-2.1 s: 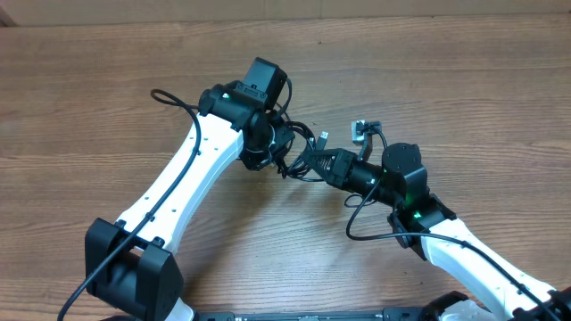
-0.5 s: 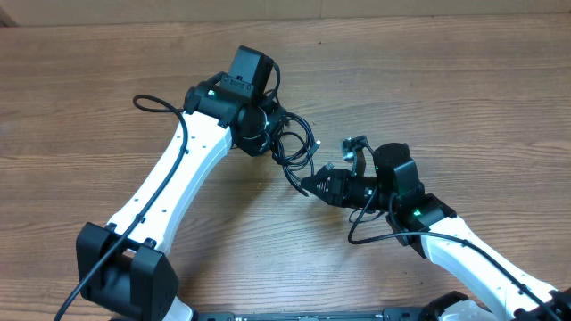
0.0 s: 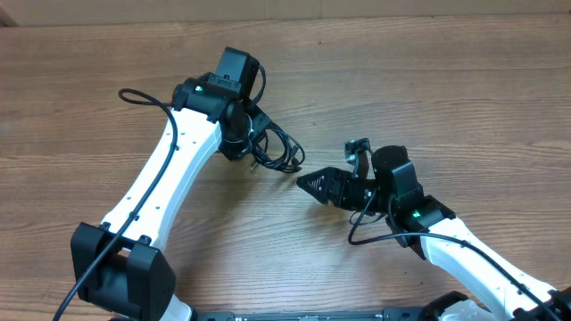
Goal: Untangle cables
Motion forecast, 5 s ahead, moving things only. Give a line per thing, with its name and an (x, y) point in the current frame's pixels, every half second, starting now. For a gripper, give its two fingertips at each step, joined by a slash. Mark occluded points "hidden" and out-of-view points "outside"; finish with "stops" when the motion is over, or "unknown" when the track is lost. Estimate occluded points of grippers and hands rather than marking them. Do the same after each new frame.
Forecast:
tangled black cables: (277, 150) (277, 144) (282, 149) (286, 153) (286, 153) (283, 147) (278, 146) (283, 156) (291, 160) (290, 159) (288, 156)
robot's left gripper: (254, 140)/(255, 140) (263, 132)/(267, 130) (241, 153)/(278, 140) (255, 178)/(275, 158) (260, 182)/(276, 164) (269, 178)/(270, 177) (251, 150)/(251, 150) (259, 160)/(259, 160) (270, 161)/(270, 161) (265, 149)/(266, 149) (266, 147)/(266, 147)
robot's right gripper: (300, 181)/(317, 186) (300, 165)/(321, 178) (305, 162)/(327, 176) (308, 164)/(333, 179) (309, 164)/(334, 178) (309, 165)/(335, 177) (323, 156)/(342, 175) (314, 147)/(323, 176) (319, 154)/(320, 159) (315, 157)/(318, 162) (309, 147)/(325, 169)

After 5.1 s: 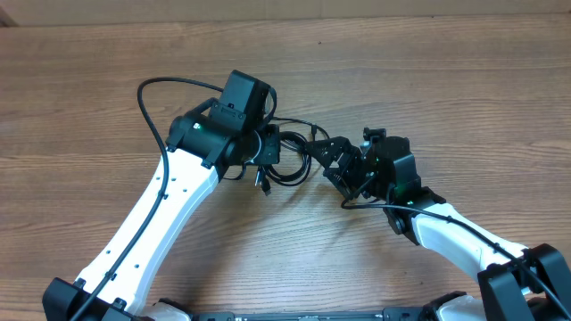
tangled black cables: (287, 156) (287, 156) (287, 156) (287, 156) (287, 156) (288, 158) (294, 155) (301, 151) (302, 144) (309, 140) (315, 136)
robot's left gripper: (266, 147)/(266, 147) (266, 147)/(266, 147) (266, 147)/(267, 147) (267, 147)/(267, 147) (267, 147)/(267, 147) (267, 147)/(267, 147) (276, 135)/(276, 135) (288, 138)/(288, 138) (290, 138)/(290, 138) (287, 136)/(287, 136) (289, 143)/(289, 143)
robot's right gripper: (309, 147)/(325, 169) (309, 147)/(325, 169) (310, 144)/(326, 166) (305, 138)/(325, 158) (303, 130)/(328, 153) (320, 121)/(339, 148) (318, 126)/(326, 153) (306, 119)/(309, 146) (303, 139)/(303, 140) (305, 135)/(305, 135) (322, 106)/(322, 106)

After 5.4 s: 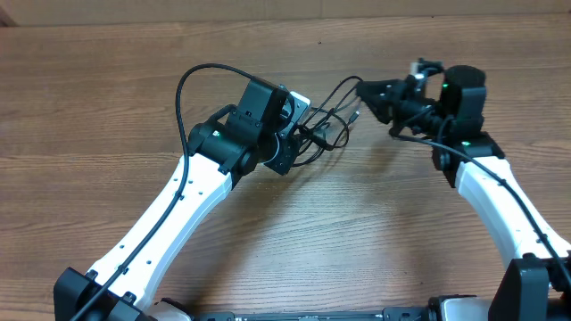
tangled black cables: (320, 132) (315, 137) (313, 141) (318, 144) (319, 143) (328, 132) (310, 141) (323, 152) (330, 148) (333, 152) (323, 162)
robot's left gripper: (287, 144)/(287, 144) (287, 139)/(287, 139) (291, 141)/(291, 141) (299, 144)/(299, 144) (302, 145)/(302, 145) (276, 149)/(276, 149) (271, 138)/(271, 138) (294, 144)/(295, 144) (287, 146)/(288, 147) (289, 140)/(289, 140) (213, 147)/(257, 135)
robot's right gripper: (361, 87)/(361, 87) (373, 89)/(378, 109) (322, 113)/(332, 133) (328, 108)/(336, 129) (330, 109)/(330, 109) (462, 42)/(462, 42) (414, 92)/(417, 109) (322, 117)/(328, 127) (386, 60)/(386, 61) (383, 94)/(391, 121) (353, 106)/(370, 129)

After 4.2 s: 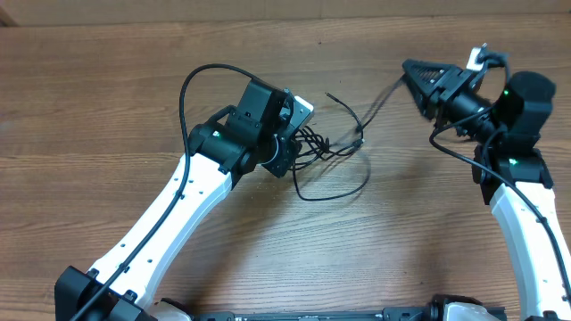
tangled black cables: (330, 149) (335, 154) (314, 168) (314, 168) (314, 168) (319, 156) (311, 150) (295, 150) (291, 149) (299, 142) (317, 156)
robot's left gripper: (287, 146)/(287, 146) (271, 133)/(288, 137) (221, 149)/(263, 133) (255, 193)/(288, 172) (269, 222)/(294, 206) (289, 190)/(289, 190) (285, 105)/(285, 105) (205, 53)/(205, 53) (205, 54)/(205, 54) (187, 83)/(187, 83) (210, 100)/(249, 77)
robot's right gripper: (404, 68)/(404, 78) (362, 103)/(375, 128) (356, 104)/(373, 128) (373, 104)/(391, 132) (405, 108)/(421, 140) (403, 116)/(420, 148) (387, 126)/(409, 152) (304, 126)/(329, 137) (258, 136)/(277, 123) (289, 114)/(289, 114) (308, 87)/(308, 87)

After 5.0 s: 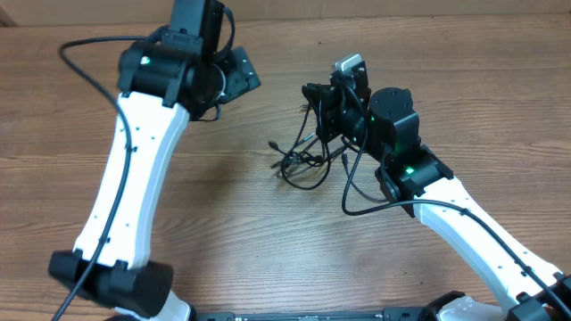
tangled black cables: (317, 156) (327, 150) (337, 147) (347, 142) (342, 138) (329, 134) (318, 135) (316, 136) (319, 134) (339, 135) (378, 139)
robot's left gripper: (210, 100)/(249, 77) (267, 111)/(302, 106) (310, 107)/(329, 121) (324, 105)/(334, 115) (342, 116)/(342, 116) (274, 105)/(274, 105) (268, 124)/(268, 124) (266, 135)/(266, 135) (270, 134)/(270, 134) (212, 114)/(212, 114) (122, 119)/(122, 119)
robot's right gripper: (308, 87)/(308, 87) (319, 82)/(319, 82) (326, 74)/(326, 74) (345, 62)/(345, 62) (345, 64)/(345, 64) (364, 97)/(391, 114) (316, 127)/(348, 136) (280, 142)/(306, 142) (309, 130)/(309, 130) (412, 115)/(412, 115) (489, 123)/(489, 123)

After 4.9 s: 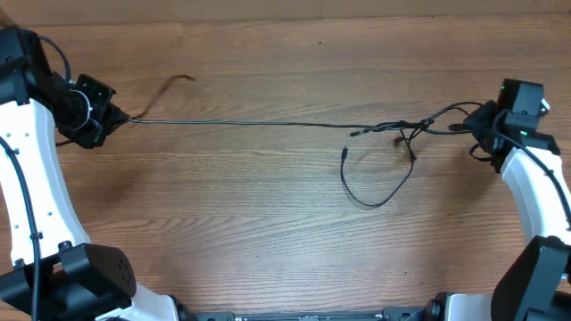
tangled black cables: (377, 136) (382, 147) (387, 157) (393, 168) (393, 168) (393, 168) (388, 168) (376, 170) (358, 172) (344, 174) (345, 173)
robot's left gripper: (126, 118)/(126, 117) (81, 144)/(81, 144) (107, 136)/(107, 136) (161, 128)/(161, 128) (193, 119)/(194, 119) (247, 138)/(276, 118) (328, 161)/(353, 141) (331, 164)/(339, 156) (266, 163)/(266, 163) (244, 146)/(267, 128) (294, 174)/(311, 158)
robot's right gripper: (486, 124)/(486, 124) (522, 130)/(523, 131) (491, 112)/(520, 145) stops

